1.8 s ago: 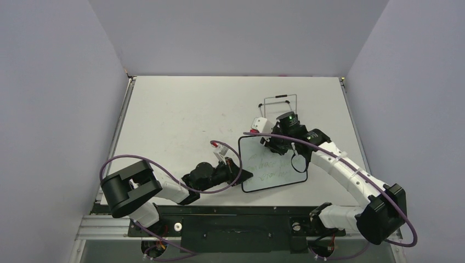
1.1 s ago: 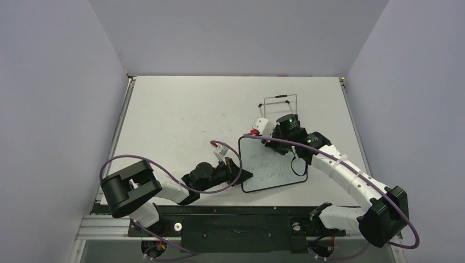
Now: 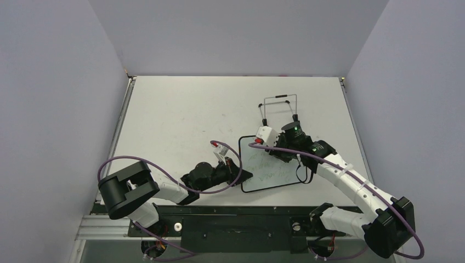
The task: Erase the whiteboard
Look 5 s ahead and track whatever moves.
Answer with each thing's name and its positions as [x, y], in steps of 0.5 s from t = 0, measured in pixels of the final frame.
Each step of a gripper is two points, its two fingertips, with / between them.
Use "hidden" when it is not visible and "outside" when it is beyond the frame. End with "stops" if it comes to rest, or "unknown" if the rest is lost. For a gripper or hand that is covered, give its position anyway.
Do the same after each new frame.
small blue eraser: [280, 155] [277, 156] [280, 146] [274, 146] [277, 147] [272, 150] [274, 151] [277, 154] [279, 149] [278, 150] [283, 148]
robot's right gripper: [276, 153]/[277, 150] [273, 155]/[274, 152] [276, 145]/[278, 143] [269, 150]/[270, 147] [272, 146]/[274, 144] [276, 146]/[278, 144] [267, 152]/[268, 149] [278, 153]/[280, 150] [276, 152]/[277, 150] [277, 146]/[279, 143] [282, 150]/[284, 148]

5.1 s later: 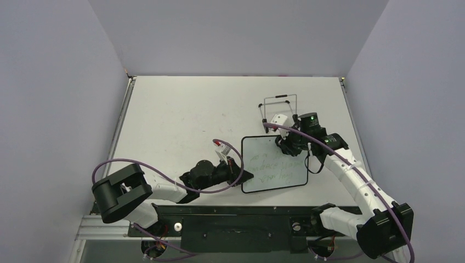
robot's right gripper: [283, 148]/[284, 145] [280, 156]/[281, 154] [280, 151]/[281, 149] [279, 150]/[280, 148] [277, 149]/[278, 147] [284, 144]/[286, 142] [280, 149]/[282, 147] [283, 142]/[285, 140] [280, 154]/[282, 151] [273, 149]/[274, 147] [287, 153]/[288, 151]

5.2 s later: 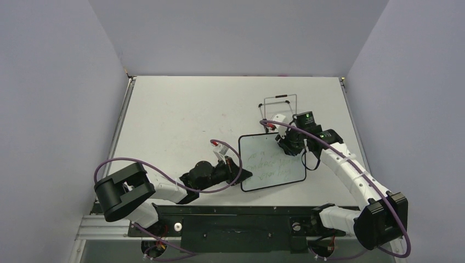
small blue eraser: [287, 147] [290, 149] [288, 143] [290, 147] [287, 146] [293, 141] [294, 149] [291, 143] [293, 142] [296, 142] [298, 143]
robot's right gripper: [285, 149]/[286, 147] [289, 152]/[291, 150] [284, 149]/[286, 147] [290, 146]/[292, 144] [287, 153]/[288, 151] [291, 144]/[293, 142] [293, 154]/[295, 152] [289, 144]/[291, 141] [296, 153]/[297, 151] [293, 145]/[294, 143] [296, 145]/[297, 143]

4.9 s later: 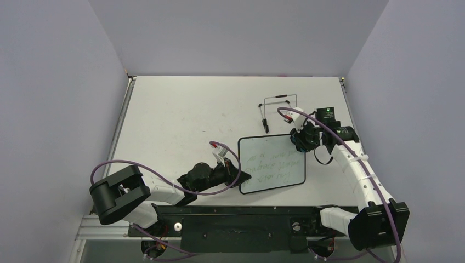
small blue eraser: [299, 142] [290, 150] [293, 146] [297, 146] [296, 145] [293, 146] [294, 143] [299, 145] [295, 146] [300, 147] [300, 151]
robot's right gripper: [297, 145]/[299, 143] [285, 154]/[286, 152] [296, 149]/[298, 147] [293, 155]/[294, 153] [296, 145]/[298, 143] [300, 149]/[301, 147] [294, 145]/[295, 143] [300, 150]/[302, 148] [295, 147]/[296, 145] [302, 152]/[304, 150] [296, 154]/[297, 152]

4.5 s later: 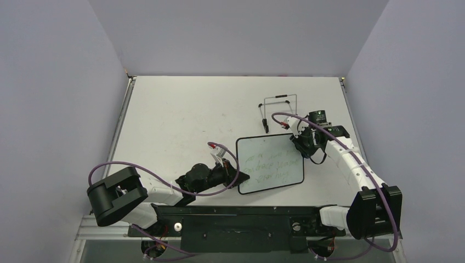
small blue eraser: [301, 147] [300, 151] [300, 148] [300, 143] [303, 140] [302, 147] [299, 142] [287, 146] [272, 151] [262, 153] [262, 153]
robot's right gripper: [302, 151]/[304, 150] [296, 156]/[298, 153] [302, 148]/[304, 146] [302, 154]/[303, 152] [304, 139]/[306, 137] [303, 158]/[304, 156] [300, 141]/[302, 139] [284, 154]/[285, 152] [267, 152]/[268, 149] [279, 151]/[281, 148] [265, 151]/[266, 148]

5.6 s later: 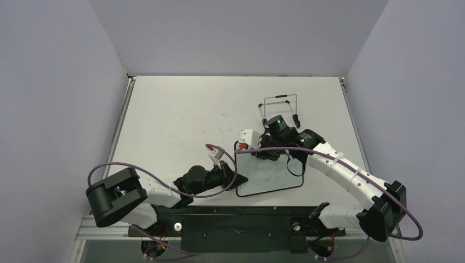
small blue eraser: [262, 153] [260, 160] [257, 163] [255, 162] [255, 161] [256, 159] [258, 158] [260, 157] [260, 155] stops
robot's right gripper: [261, 155]/[261, 152] [254, 164]/[253, 161] [251, 167]/[250, 164] [246, 162]/[245, 159] [246, 168]/[245, 165] [252, 157]/[252, 154] [252, 163]/[251, 160] [253, 161]/[253, 158] [256, 155]/[256, 152] [258, 160]/[258, 157] [253, 155]/[253, 152]

